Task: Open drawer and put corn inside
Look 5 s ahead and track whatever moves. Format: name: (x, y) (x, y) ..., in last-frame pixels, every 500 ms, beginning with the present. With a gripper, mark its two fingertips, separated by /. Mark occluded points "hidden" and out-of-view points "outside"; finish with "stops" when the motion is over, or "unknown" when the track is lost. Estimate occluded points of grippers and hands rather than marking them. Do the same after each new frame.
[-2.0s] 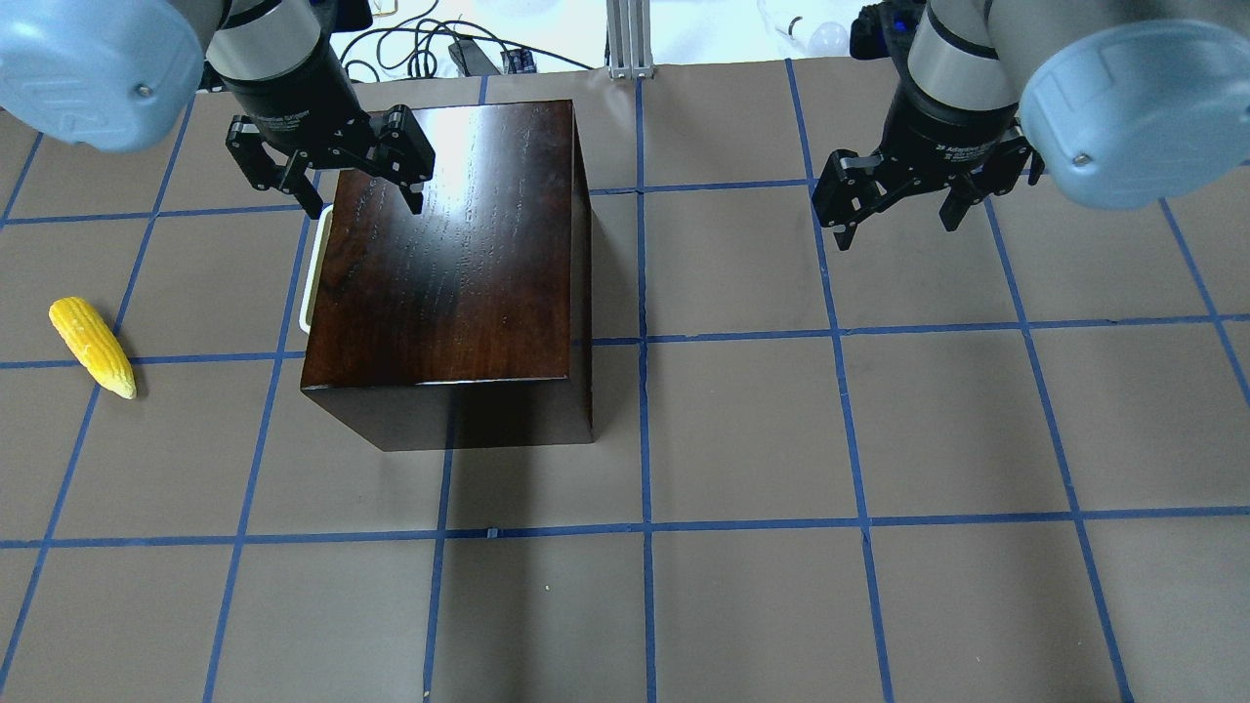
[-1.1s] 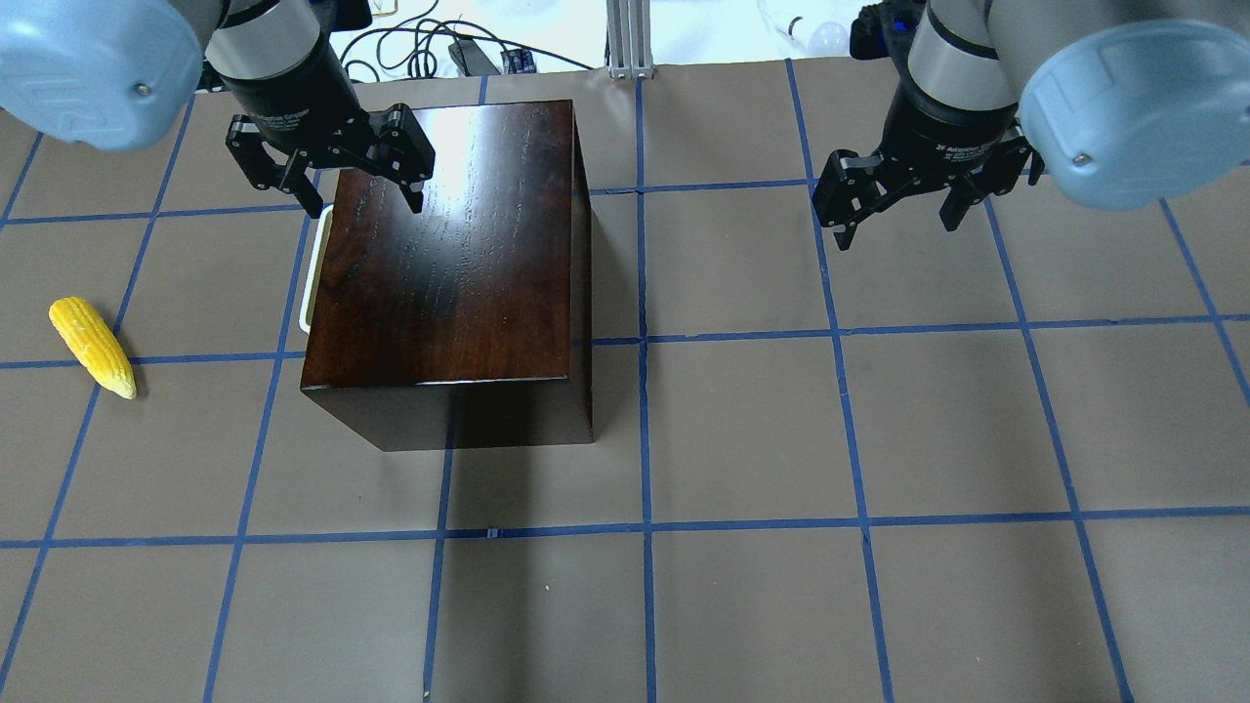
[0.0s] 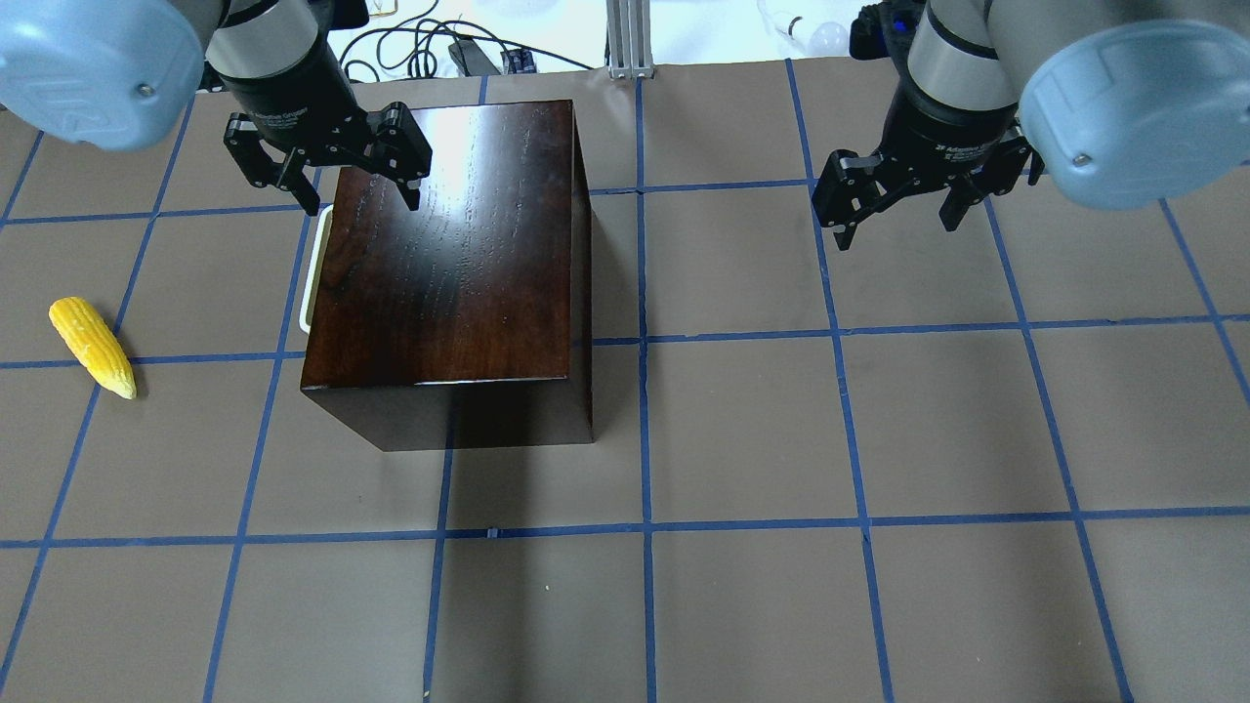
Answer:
robot's left gripper: (322, 209)/(413, 204) (313, 209)/(404, 202) (250, 201)/(341, 185) (155, 202)/(240, 187) (146, 219)/(217, 209) (184, 246)/(244, 239) (219, 254)/(275, 245) (249, 264)/(302, 255) (272, 265)/(322, 254) (283, 268)/(332, 257) (286, 271)/(334, 260)

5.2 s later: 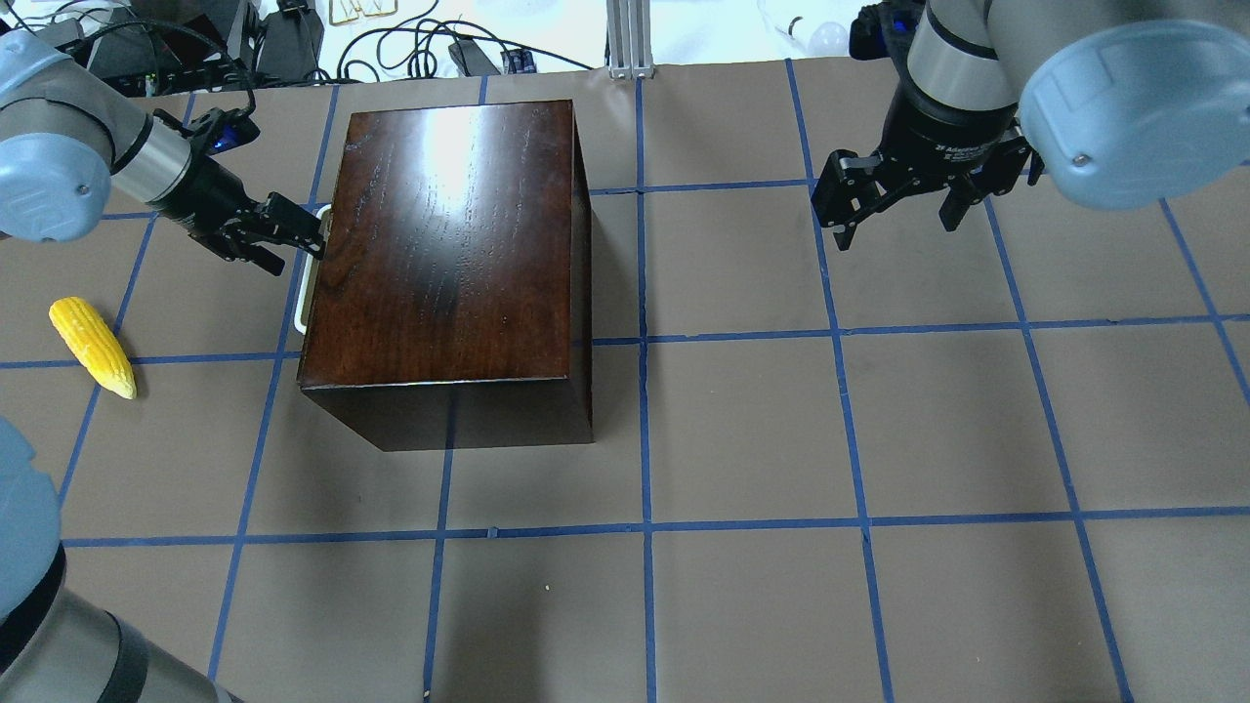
wooden drawer with white handle: (435, 269) (429, 269) (424, 269) (415, 270) (406, 271) (393, 271) (379, 271) (368, 271) (362, 272) (351, 273) (330, 275)
robot's left gripper: (285, 269)/(333, 259) (277, 263)/(326, 254) (269, 264)/(319, 257) (258, 261)/(309, 259) (251, 259)/(301, 261) (242, 254)/(292, 257) (228, 253)/(277, 258) (216, 251)/(266, 258) (214, 251)/(264, 258) (199, 250)/(249, 259) (177, 254)/(227, 264)

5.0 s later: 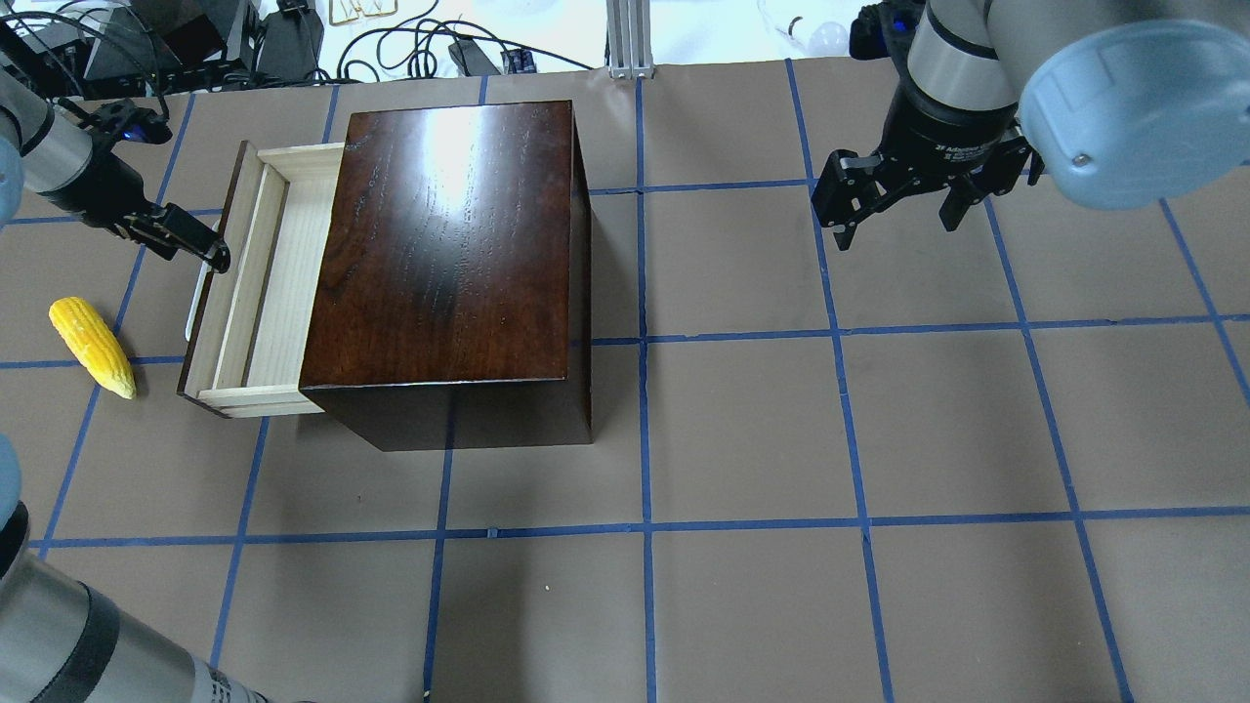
yellow corn cob: (92, 346) (92, 346) (92, 346) (92, 346) (92, 346) (92, 346) (92, 346) (92, 346) (90, 346) (82, 330) (68, 273)
robot's left gripper: (176, 255)/(225, 264) (170, 253)/(220, 261) (150, 240)/(206, 243) (60, 221)/(125, 215) (2, 258)/(75, 236) (13, 303)/(82, 273) (25, 335)/(89, 301) (41, 353)/(104, 320) (57, 356)/(112, 328) (70, 342)/(97, 328) (43, 287)/(73, 275)

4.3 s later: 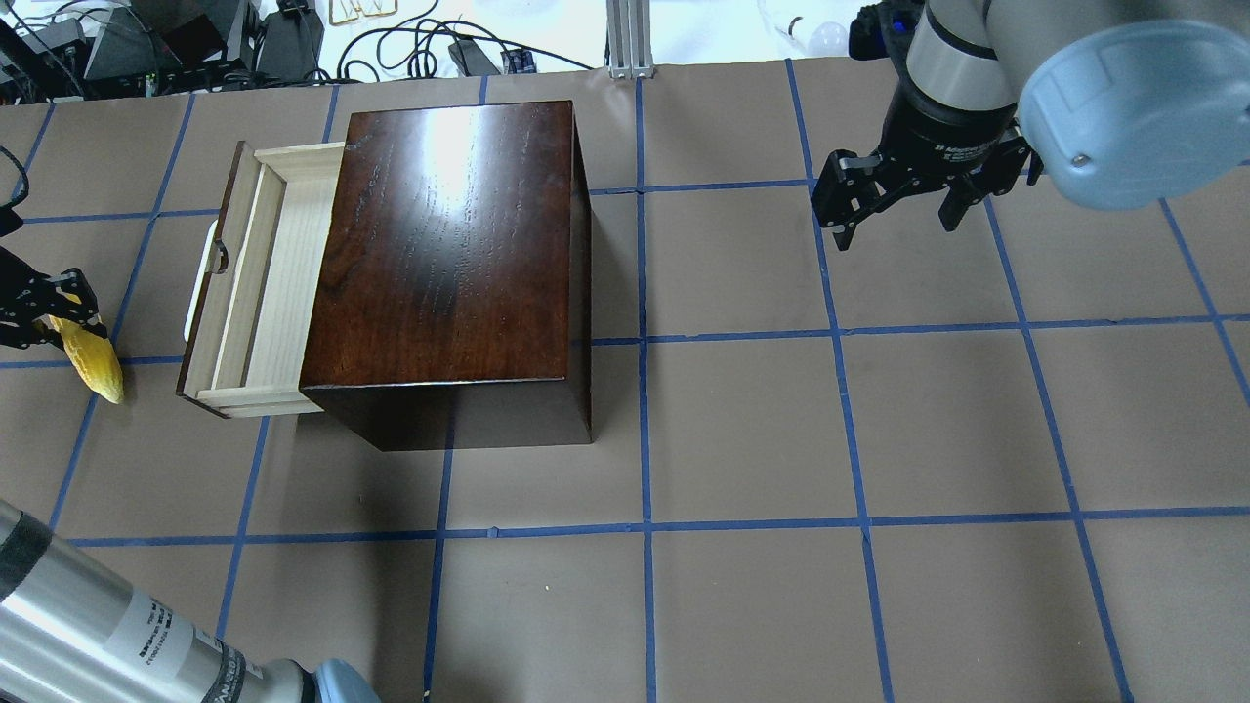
yellow corn cob: (86, 348) (72, 291) (58, 234) (106, 166) (224, 165) (260, 203) (273, 222) (288, 230) (293, 235) (284, 236) (279, 236)
robot's left gripper: (73, 348)/(102, 333) (52, 310)/(81, 297) (37, 231)/(67, 222) (100, 147)/(123, 144) (225, 149)/(246, 149) (262, 190)/(281, 193) (275, 211)/(293, 212) (274, 215)/(302, 216) (240, 197)/(308, 201) (228, 153)/(306, 151) (292, 130)/(377, 124)

